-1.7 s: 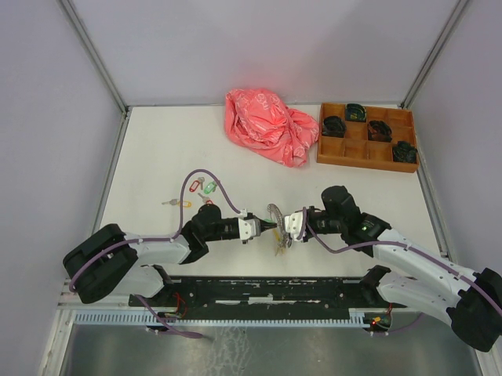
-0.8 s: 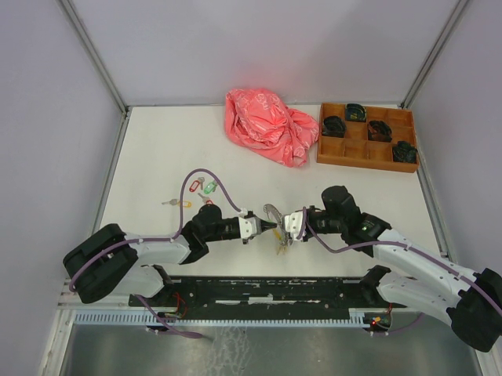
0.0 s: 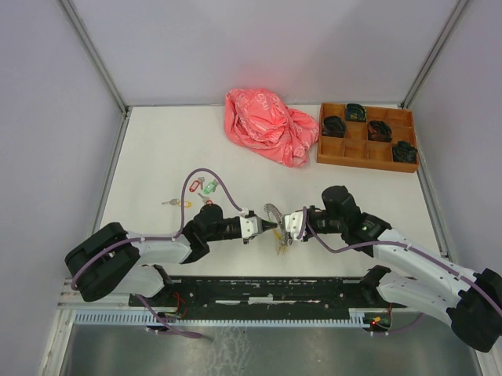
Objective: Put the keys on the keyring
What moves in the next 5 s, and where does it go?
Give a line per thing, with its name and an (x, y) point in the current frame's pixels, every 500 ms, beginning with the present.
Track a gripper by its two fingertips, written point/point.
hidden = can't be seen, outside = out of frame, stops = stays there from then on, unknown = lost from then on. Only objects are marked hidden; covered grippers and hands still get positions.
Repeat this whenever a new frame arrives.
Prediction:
key with green tag: (272, 224) (272, 224) (272, 224) (273, 225) (273, 225) (274, 223) (265, 224) (256, 233) stops
robot's left gripper: (277, 225)/(277, 225) (277, 224)/(277, 224) (277, 225)/(277, 225) (278, 225)/(278, 225) (279, 226)/(279, 226) (280, 222)/(280, 222) (271, 219)/(271, 219) (259, 229)/(259, 229) (260, 219)/(262, 223) (268, 218)/(271, 225) (274, 219)/(275, 224)

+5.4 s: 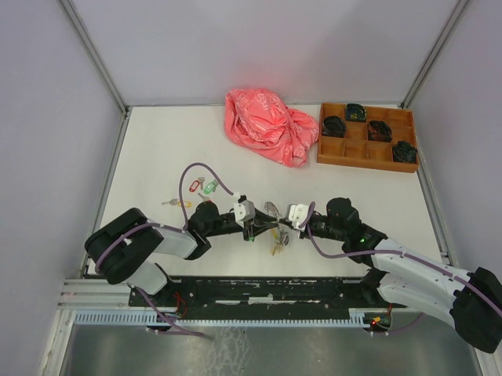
robot's left gripper: (277, 220)/(278, 224) (278, 224)/(278, 224) (273, 224)/(273, 224) (273, 225)/(273, 225) (273, 226)/(273, 226) (274, 226)/(274, 226) (272, 221)/(273, 225) (254, 214)/(261, 222) (251, 220)/(259, 227) (257, 222)/(264, 230) (258, 224)/(262, 230)
robot's right gripper: (279, 220)/(279, 220) (280, 223)/(280, 222) (282, 226)/(282, 219) (278, 228)/(278, 222) (276, 227)/(276, 222) (274, 225)/(274, 224) (275, 225)/(275, 225) (280, 222)/(280, 222) (283, 219)/(283, 219) (288, 217)/(288, 217) (290, 217)/(290, 217)

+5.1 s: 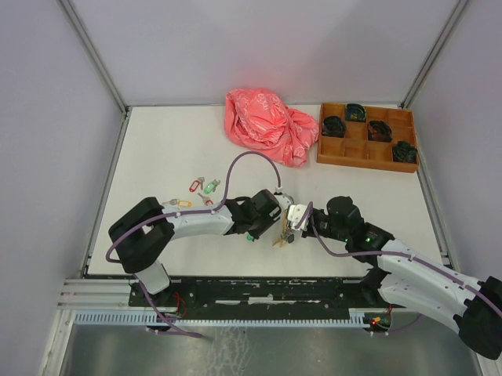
robot's left gripper: (258, 225)/(261, 230) (259, 227)/(259, 227) (253, 223)/(253, 223) (252, 223)/(252, 224) (249, 222)/(253, 225) (251, 223)/(256, 227) (252, 225)/(252, 226) stops

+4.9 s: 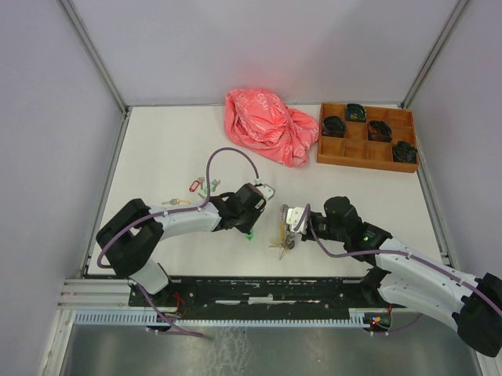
large keyring with tagged keys: (285, 230) (285, 231) (285, 231) (281, 227) (276, 227) stops
key with green tag: (249, 234) (249, 231) (252, 220) (257, 222) (264, 226) (268, 227) stops
robot's left gripper: (250, 225)/(250, 226) (250, 225)/(250, 225) (253, 216)/(253, 216) (257, 219)/(257, 219) (265, 227)/(265, 227) (269, 226)/(269, 226) stops
robot's right gripper: (288, 224)/(288, 224) (289, 225)/(289, 225) (289, 225)/(289, 225) (285, 221)/(285, 221) (279, 221)/(279, 221) stops

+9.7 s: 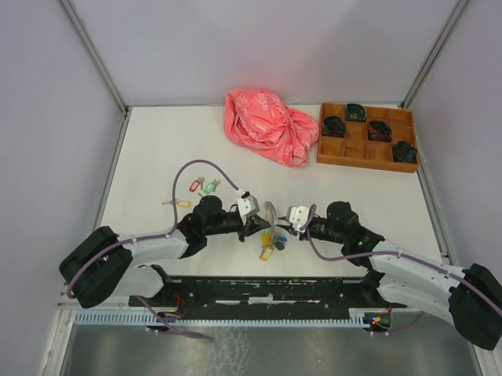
robot's right gripper: (277, 225)/(278, 219) (276, 228)/(276, 220) (274, 231)/(274, 225) (274, 225)/(274, 225) (275, 224)/(275, 224) (276, 222)/(277, 217) (274, 229)/(275, 221) (271, 230)/(272, 224) stops

